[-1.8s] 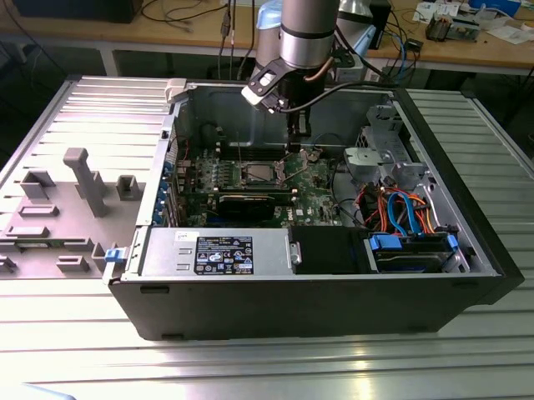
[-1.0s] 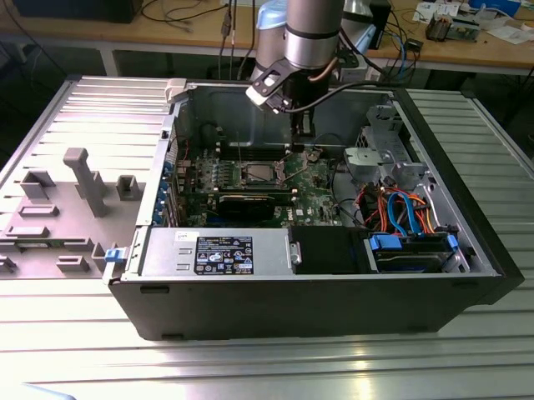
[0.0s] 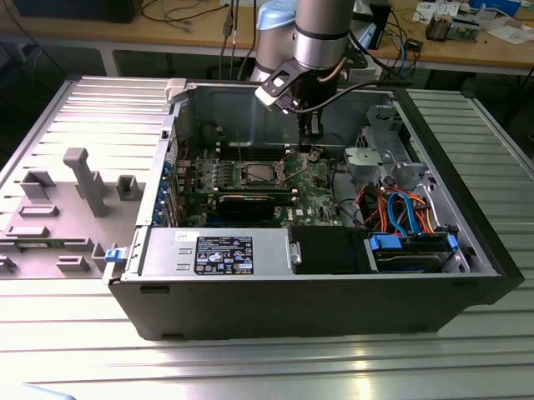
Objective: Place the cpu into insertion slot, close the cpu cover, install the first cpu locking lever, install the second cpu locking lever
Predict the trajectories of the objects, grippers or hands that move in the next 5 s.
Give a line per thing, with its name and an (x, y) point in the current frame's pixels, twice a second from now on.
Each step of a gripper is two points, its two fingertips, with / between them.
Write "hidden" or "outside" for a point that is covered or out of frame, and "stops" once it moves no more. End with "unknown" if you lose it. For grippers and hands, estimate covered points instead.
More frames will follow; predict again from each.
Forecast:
gripper: (303, 151)/(303, 150) (304, 151)/(304, 150) (304, 151)/(304, 151) (306, 151)/(306, 151) (310, 152)/(310, 151) (315, 155)/(315, 154) (314, 158)/(314, 157) stops

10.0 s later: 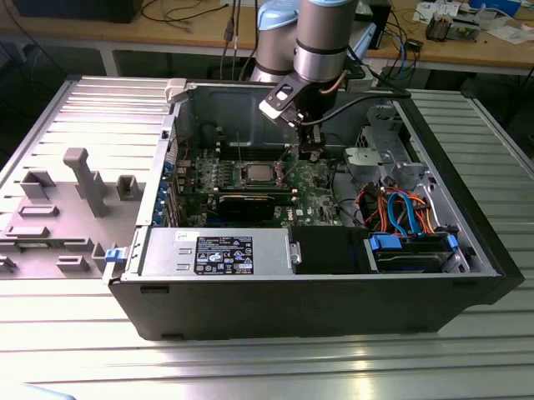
metal CPU socket cover: (287, 162) (286, 161) (286, 161) (285, 160) (284, 160) (283, 160) (282, 159) (281, 159) (280, 159) (273, 164) (260, 173)
gripper: (303, 158)/(303, 157) (301, 158)/(301, 157) (300, 158)/(300, 157) (298, 158)/(298, 157) (296, 158)/(296, 157) (294, 157)/(294, 157) (293, 158)/(293, 157) (293, 158)/(292, 157) (290, 157)/(290, 157) (287, 157)/(287, 157) (285, 157)/(285, 157)

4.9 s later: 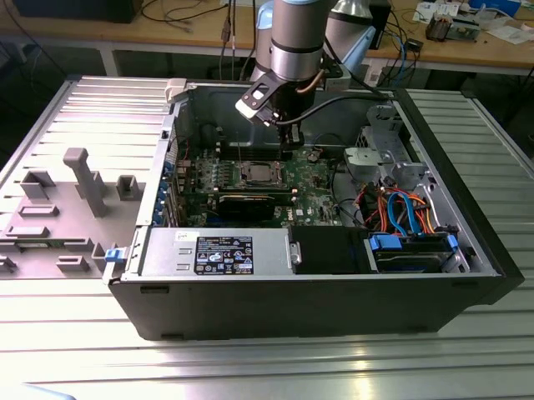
gripper: (286, 157)/(286, 157) (285, 157)/(285, 157) (285, 157)/(285, 157) (284, 157)/(284, 157) (283, 157)/(283, 157) (282, 157)/(282, 157) (281, 158)/(281, 157) (279, 158)/(279, 157) (274, 159)/(274, 159) (268, 160)/(268, 160) (267, 160)/(267, 160)

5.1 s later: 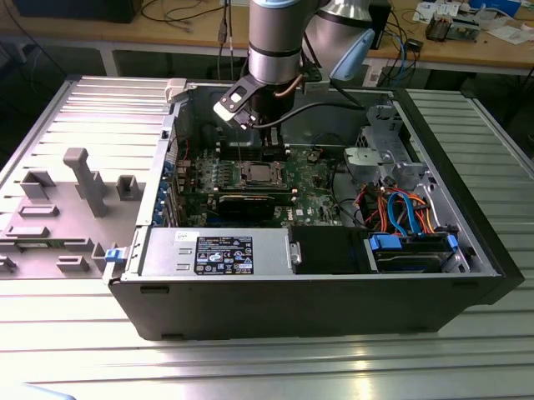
gripper: (267, 160)/(267, 160) (267, 160)/(267, 160) (266, 160)/(266, 160) (263, 160)/(263, 160) (263, 160)/(263, 160) (263, 160)/(262, 160) (261, 161)/(261, 161) (257, 162)/(257, 162) (253, 162)/(253, 162) (250, 166)/(250, 166) (249, 169)/(249, 169)

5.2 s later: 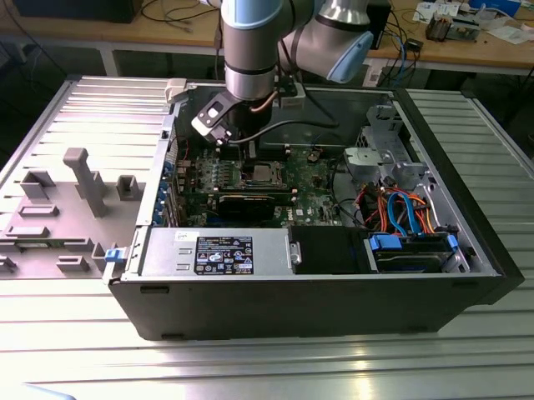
gripper: (248, 170)/(248, 170) (248, 174)/(248, 173) (248, 171)/(248, 171) (250, 169)/(249, 169) (260, 169)/(260, 169) (262, 169)/(262, 169) (262, 169)/(262, 169) (262, 169)/(262, 169) (262, 168)/(262, 168) (262, 164)/(262, 164) (262, 163)/(262, 162)

